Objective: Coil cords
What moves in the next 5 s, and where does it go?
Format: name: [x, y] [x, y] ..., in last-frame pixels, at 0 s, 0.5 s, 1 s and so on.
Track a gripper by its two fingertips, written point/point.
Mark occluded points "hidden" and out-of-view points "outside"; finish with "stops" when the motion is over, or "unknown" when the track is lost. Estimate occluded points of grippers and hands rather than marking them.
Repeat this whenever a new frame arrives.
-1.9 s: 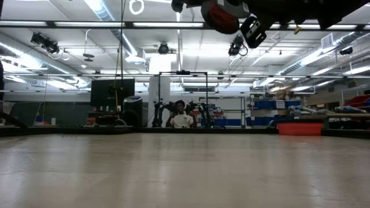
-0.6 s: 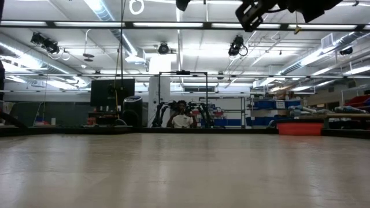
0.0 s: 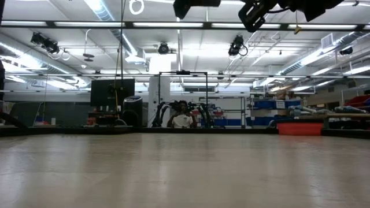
black wire spool: hidden hidden hidden hidden hidden hidden hidden hidden [223, 4] [226, 3] [230, 2]
red and black cord: hidden hidden hidden hidden hidden hidden hidden hidden [245, 65] [242, 62] [238, 59]
robot's left gripper: [220, 4]/[220, 3] [201, 21]/[201, 15] [209, 10]/[210, 5] [207, 14]/[207, 14] [206, 16]/[206, 16] [215, 10]/[215, 10] [230, 1]/[230, 1] outside outside outside outside
robot's right gripper: outside outside outside outside outside outside outside [242, 3]/[242, 3] [239, 2]/[239, 2] outside outside

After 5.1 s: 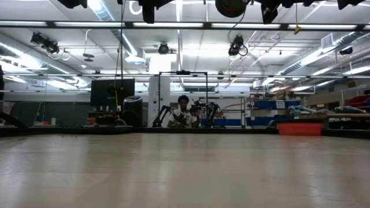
black wire spool: [231, 2] [222, 2] [216, 1] [214, 3] [211, 6] [209, 10] [208, 12] [208, 11] stops
red and black cord: [237, 58] [242, 68] [238, 69] [235, 69] [233, 69] [230, 69] [230, 68] [232, 67] stops
robot's left gripper: outside outside [194, 1]/outside [202, 2]/outside outside [199, 7]/[199, 7] [197, 7]/[197, 7] [198, 6]/[198, 6] stops
robot's right gripper: outside [230, 0]/[230, 0] outside outside outside [244, 13]/[243, 18] [243, 56]/[242, 56] [241, 77]/[241, 76] [242, 75]/[242, 74] [239, 75]/[239, 74] [238, 76]/[238, 75]

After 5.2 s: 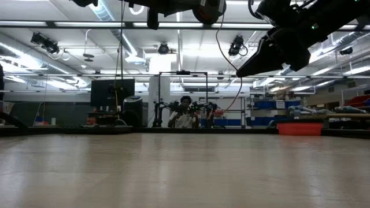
black wire spool: [209, 8] [209, 9] [209, 9] [209, 10] [209, 10] [209, 10] [209, 10] [204, 15] [205, 10] [206, 6] [206, 1]
red and black cord: [235, 68] [238, 66] [242, 64] [245, 62] [243, 64] [243, 65] [242, 62] [208, 58] [215, 56] [223, 55] [240, 66]
robot's left gripper: [199, 4]/[199, 4] [199, 3]/[199, 3] [199, 3]/[199, 3] [198, 6]/[198, 6] [198, 6]/[198, 6] [198, 6]/[198, 6] [198, 6]/[198, 6] [194, 11]/[194, 11] [195, 3]/[195, 3] [195, 1]/[195, 1] outside
robot's right gripper: [237, 75]/[237, 74] [234, 73]/[234, 72] [235, 74]/[233, 72] [236, 73]/[235, 72] [237, 76]/[236, 74] [238, 75]/[237, 73] [236, 72]/[236, 72] [205, 66]/[205, 66] [216, 70]/[216, 70] [219, 65]/[219, 65] [237, 75]/[237, 75]

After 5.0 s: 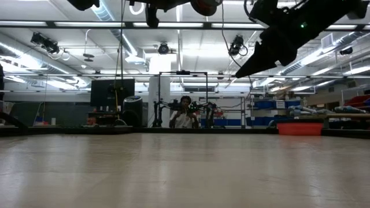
black wire spool: [206, 1] [212, 8] [216, 20] [217, 25] [219, 24] [219, 26] [221, 21] [221, 17] stops
red and black cord: [240, 66] [212, 55] [190, 59] [195, 46] [202, 35] [211, 10] [246, 25] [264, 36] [246, 31] [242, 38] [243, 49]
robot's left gripper: outside [201, 3]/[201, 2] [206, 14]/[206, 14] [207, 19]/[207, 19] [209, 19]/[209, 19] [209, 22]/[209, 22] [209, 18]/[209, 18] [211, 14]/[211, 14] stops
robot's right gripper: [237, 75]/[237, 75] [203, 57]/[203, 57] [185, 32]/[185, 32] [188, 23]/[188, 23] [206, 5]/[206, 5] outside [245, 6]/[245, 6] [253, 30]/[253, 30] [237, 40]/[237, 40] [235, 50]/[236, 51] [244, 60]/[245, 60]

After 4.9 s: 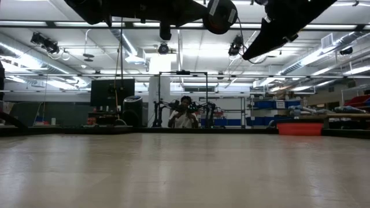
black wire spool: [220, 15] [220, 15] [220, 14] [218, 16] [217, 19] [216, 22] [215, 21] [214, 19] stops
red and black cord: [243, 46] [242, 58] [239, 60] [231, 41] [229, 25] [237, 15] [240, 20] [240, 26] stops
robot's left gripper: [209, 12]/[209, 12] [209, 12]/[209, 12] [209, 11]/[209, 11] [207, 15]/[207, 15] [207, 17]/[207, 17] [208, 24]/[208, 24] [205, 16]/[205, 16] stops
robot's right gripper: [244, 57]/[245, 57] [245, 66]/[245, 66] [243, 68]/[243, 68] [206, 47]/[206, 47] [198, 17]/[198, 17] [220, 6]/[220, 6] [232, 17]/[232, 18] [236, 23]/[236, 23] [242, 30]/[242, 30] stops

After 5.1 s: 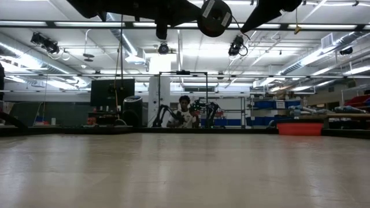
black wire spool: [214, 18] [214, 18] [214, 18] [214, 17] [214, 16] [214, 15] [213, 14] [213, 14] [213, 14] [215, 9] [218, 2]
red and black cord: [239, 28] [242, 25] [242, 27] [233, 34] [234, 31] [234, 28] [235, 25] [235, 28] [236, 31] [232, 27] [226, 21]
robot's left gripper: [205, 14]/[205, 14] [205, 14]/[205, 14] [205, 14]/[205, 14] [205, 11]/[205, 11] [204, 8]/[204, 8] [205, 9]/[205, 9] [205, 9]/[205, 9] [205, 9]/[205, 9] [205, 8]/[205, 8] [205, 6]/[205, 6] outside
robot's right gripper: [243, 32]/[243, 31] [243, 32]/[242, 31] [243, 32]/[243, 32] [236, 44]/[236, 44] [213, 34]/[213, 34] [222, 38]/[223, 38] [224, 38]/[225, 38] [238, 27]/[239, 26] [242, 43]/[243, 41] [239, 47]/[239, 46] [221, 29]/[221, 29]

